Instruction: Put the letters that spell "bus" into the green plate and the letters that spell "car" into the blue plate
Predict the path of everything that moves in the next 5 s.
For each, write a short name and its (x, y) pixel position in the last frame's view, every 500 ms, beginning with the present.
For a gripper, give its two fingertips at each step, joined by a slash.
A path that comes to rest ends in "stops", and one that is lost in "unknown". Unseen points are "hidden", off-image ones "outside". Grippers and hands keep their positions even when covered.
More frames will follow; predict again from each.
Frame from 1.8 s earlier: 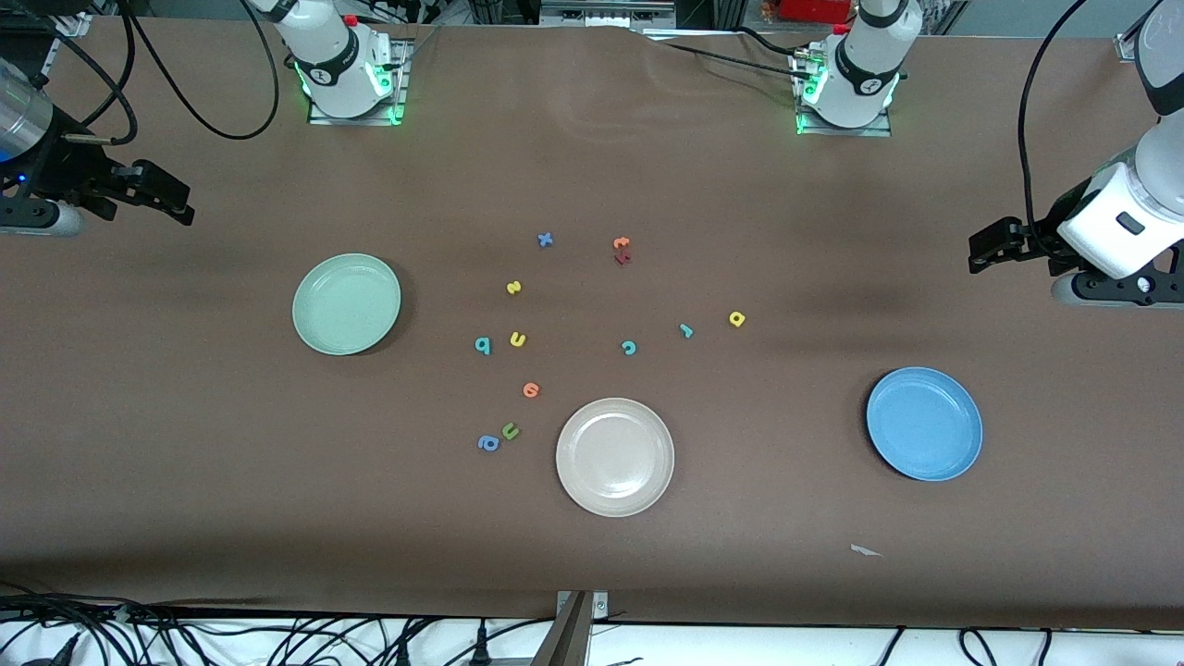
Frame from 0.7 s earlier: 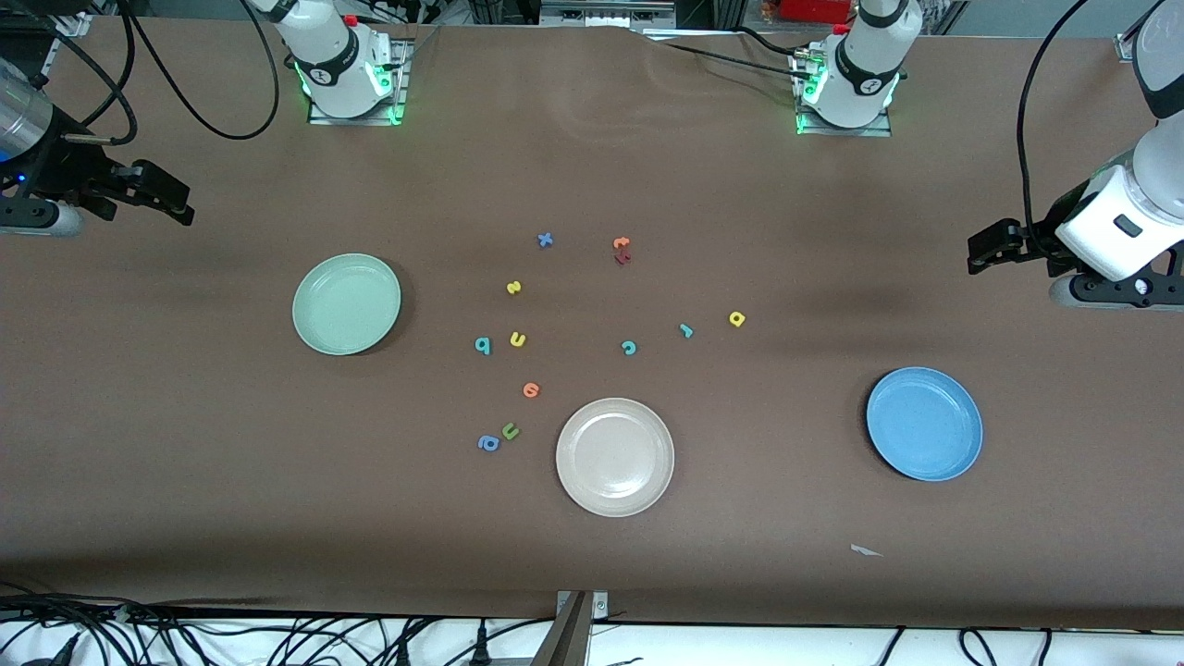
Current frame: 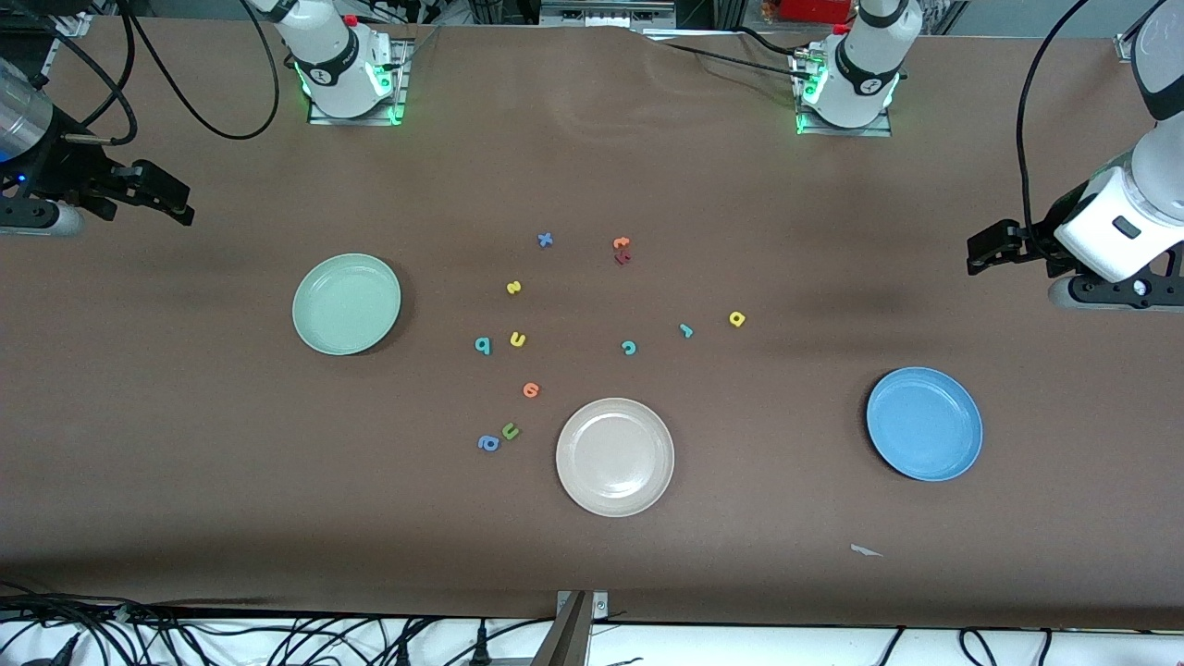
robot's left gripper: (972, 267)/(1046, 268) (972, 267)/(1046, 269) (972, 268)/(1046, 269) (971, 268)/(1046, 270) (971, 268)/(1046, 270) (972, 268)/(1047, 270) (975, 269)/(1049, 270) (976, 269)/(1050, 270) (957, 276)/(1029, 278) (856, 302)/(919, 303) (770, 303)/(823, 302)
robot's right gripper: (116, 214)/(188, 219) (116, 214)/(188, 219) (116, 215)/(188, 219) (116, 215)/(188, 219) (116, 215)/(188, 219) (116, 215)/(188, 219) (116, 215)/(188, 219) (173, 221)/(242, 220) (283, 259)/(345, 252) (384, 298)/(439, 298) (449, 332)/(485, 333)

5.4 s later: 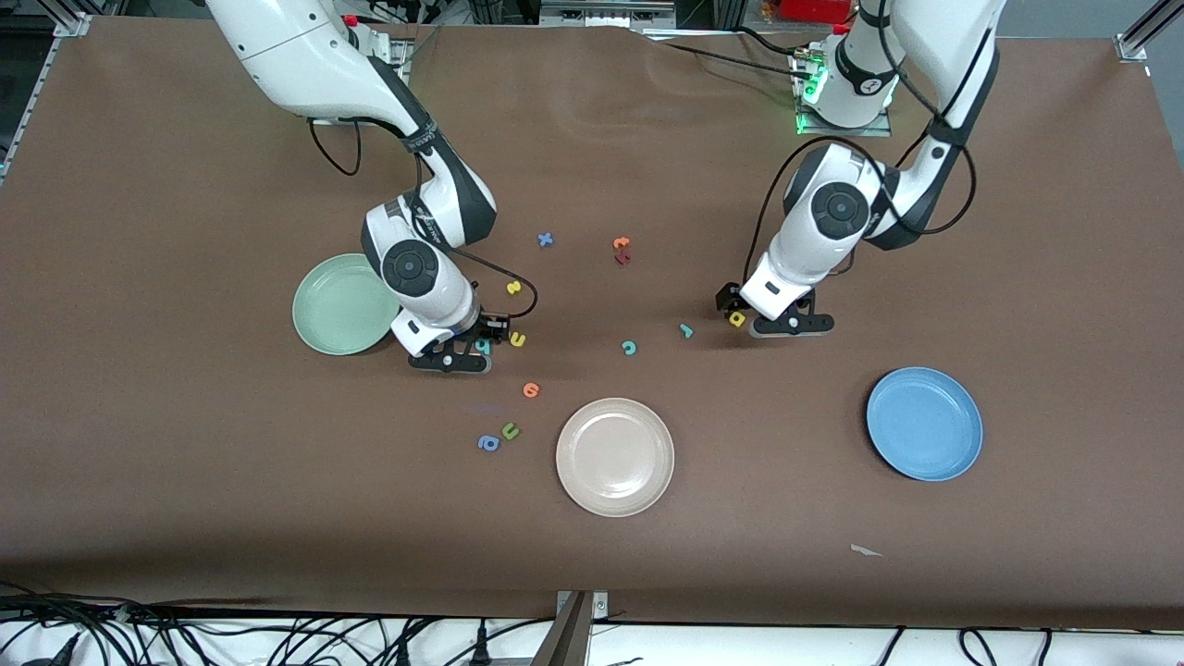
teal letter b: (483, 344) (483, 344) (483, 346) hidden hidden hidden (374, 305) stops
yellow letter a: (736, 318) (736, 318) (736, 318) (736, 320) (736, 322) (736, 324) hidden hidden (914, 402) (910, 403) (905, 404)
robot's left gripper: (728, 312)/(776, 310) (719, 317)/(763, 314) (721, 316)/(753, 314) (727, 317)/(747, 316) (727, 318)/(744, 317) (728, 322)/(743, 321) (772, 346)/(789, 344) (870, 374)/(888, 374) (906, 397)/(934, 399) (868, 404)/(921, 406) (733, 369)/(782, 359)
robot's right gripper: (464, 338)/(497, 340) (468, 344)/(496, 346) (474, 347)/(488, 347) (401, 323)/(416, 322) (354, 302)/(382, 300) (422, 303)/(466, 308) (485, 332)/(515, 342) (498, 337)/(525, 348) (514, 337)/(526, 341) (493, 334)/(506, 338) (394, 304)/(408, 304)

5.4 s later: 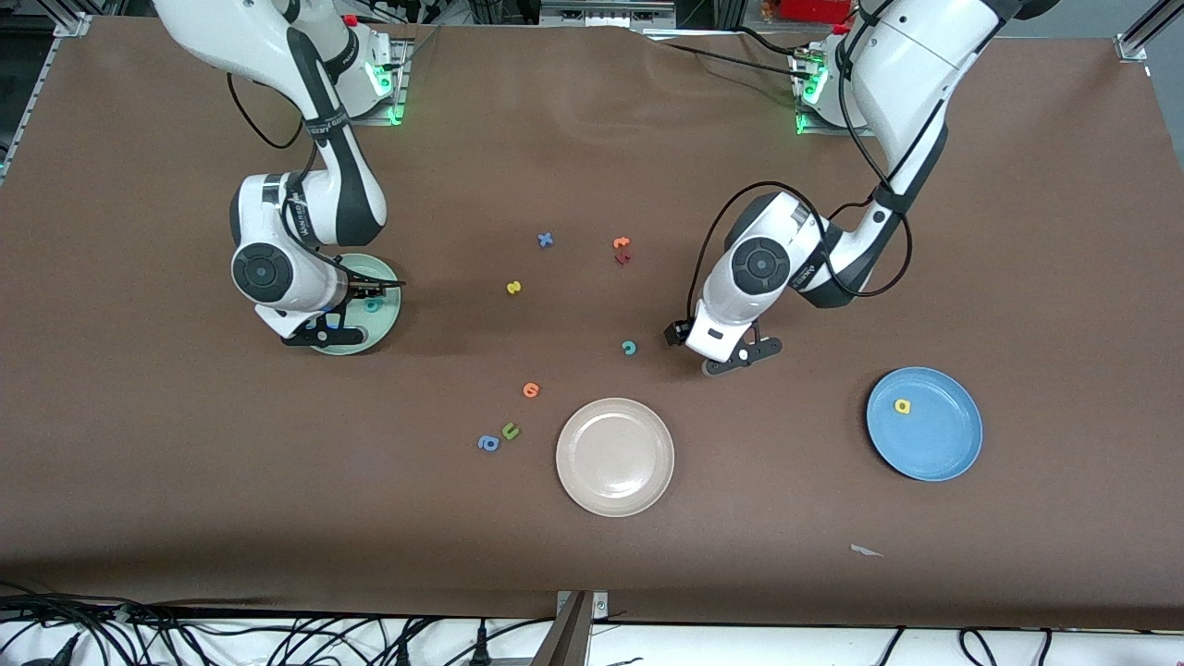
yellow letter s: (514, 287) (514, 287) hidden hidden hidden hidden hidden hidden (357, 296) stops
robot's left gripper: (679, 337)/(724, 322) (669, 328)/(703, 315) (674, 329)/(700, 317) (676, 326)/(693, 319) (681, 326)/(691, 322) (685, 326)/(689, 324) (702, 348)/(707, 345) (797, 383)/(803, 381) (899, 397)/(905, 396) (923, 394)/(936, 393) (822, 390)/(869, 386)
robot's right gripper: (338, 293)/(373, 293) (425, 278)/(472, 290) (483, 273)/(520, 291) (499, 280)/(524, 295) (508, 286)/(518, 292) (500, 288)/(510, 294) (403, 293)/(416, 295) (339, 293)/(357, 292) (326, 291)/(375, 289) (233, 285)/(296, 285) (132, 254)/(207, 253)

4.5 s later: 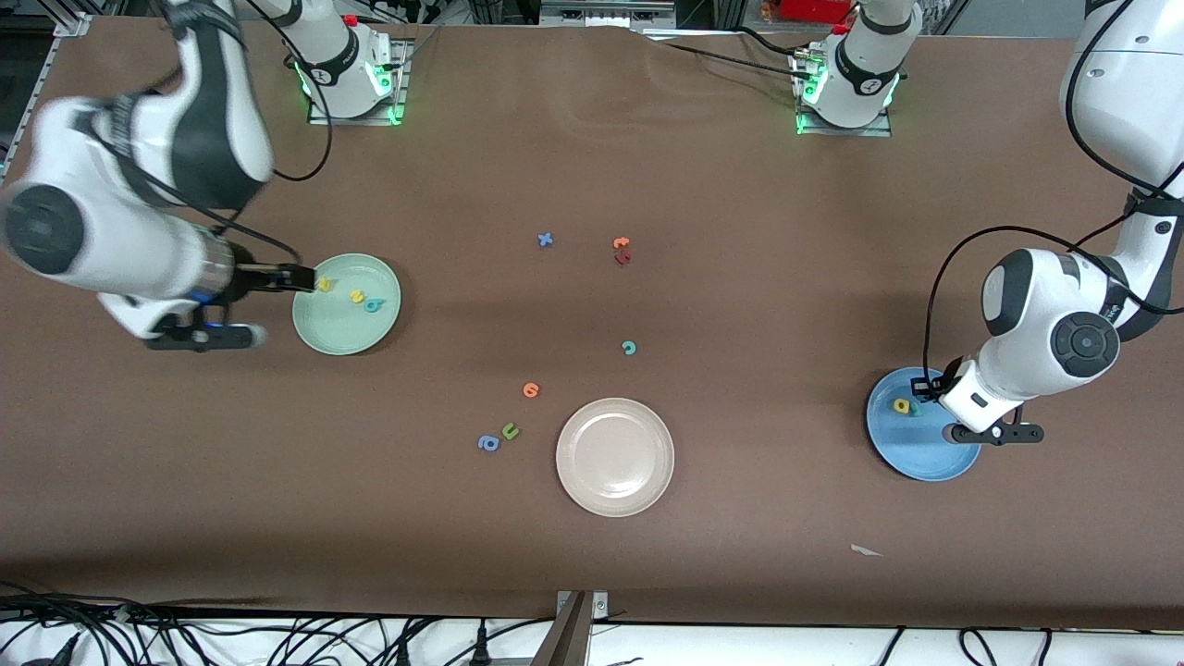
robot's left gripper: (925, 393)/(936, 393) (836, 392)/(880, 389) (699, 353)/(748, 340) (620, 324)/(665, 309) (612, 345)/(654, 327) (614, 347)/(651, 329) (620, 346)/(642, 336) (624, 346)/(638, 339) (625, 345)/(636, 340) (626, 345)/(636, 340) (647, 367)/(657, 361)
robot's right gripper: (246, 286)/(307, 285) (137, 256)/(211, 255) (102, 240)/(184, 242) (108, 229)/(185, 224) (90, 216)/(166, 213) (76, 206)/(151, 205) (74, 213)/(150, 212) stops

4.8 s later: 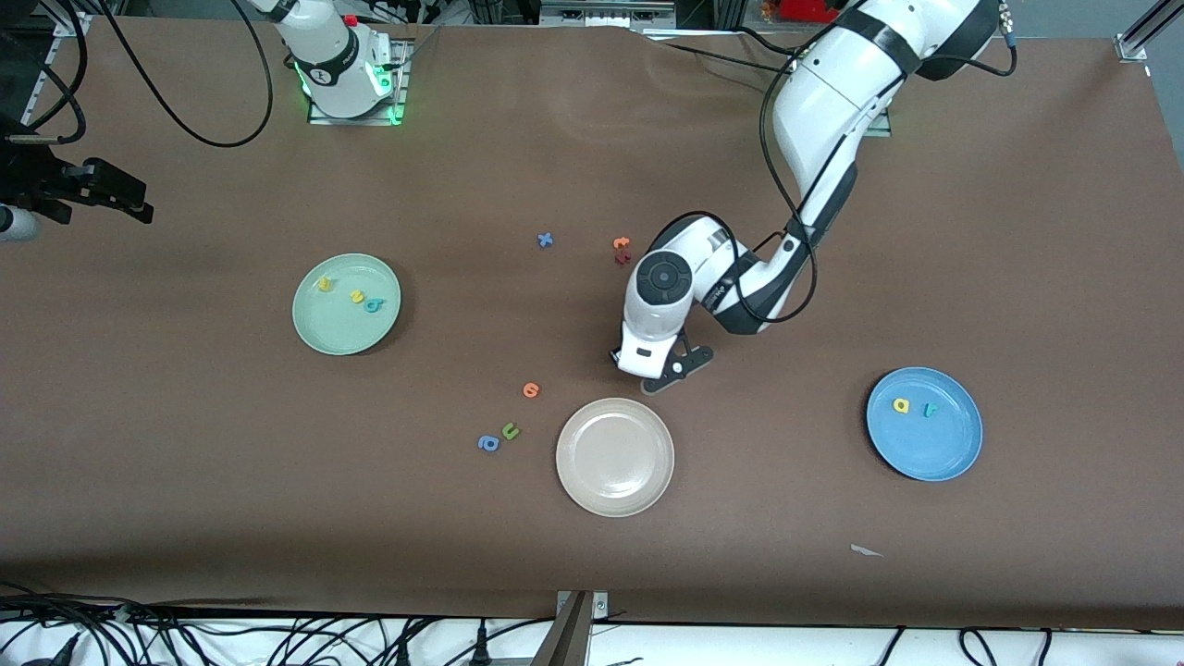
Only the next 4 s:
robot's left gripper: (637, 356)/(648, 351) (700, 390)/(711, 384) (826, 415)/(839, 411) (917, 422)/(931, 421) (924, 423)/(962, 422) (925, 404)/(984, 405) (963, 268)/(1032, 268) (982, 243)/(1055, 243) (977, 246)/(1050, 246)

